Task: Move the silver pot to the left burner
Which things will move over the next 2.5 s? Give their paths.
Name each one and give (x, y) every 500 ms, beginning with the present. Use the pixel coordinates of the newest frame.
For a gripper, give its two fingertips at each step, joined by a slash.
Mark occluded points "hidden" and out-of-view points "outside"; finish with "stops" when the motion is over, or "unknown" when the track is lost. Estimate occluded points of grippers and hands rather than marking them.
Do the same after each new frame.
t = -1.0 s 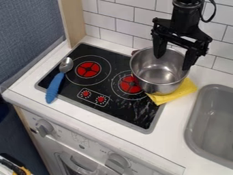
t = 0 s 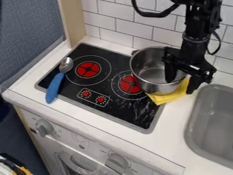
silver pot: (159, 71) (159, 70) (147, 55) (126, 44) (109, 52) (93, 59)
black robot gripper: (169, 82)/(189, 94) (173, 85)/(182, 90) (165, 69)/(169, 72) (145, 57)/(149, 59) (129, 63)/(133, 66) (113, 70)/(117, 72)

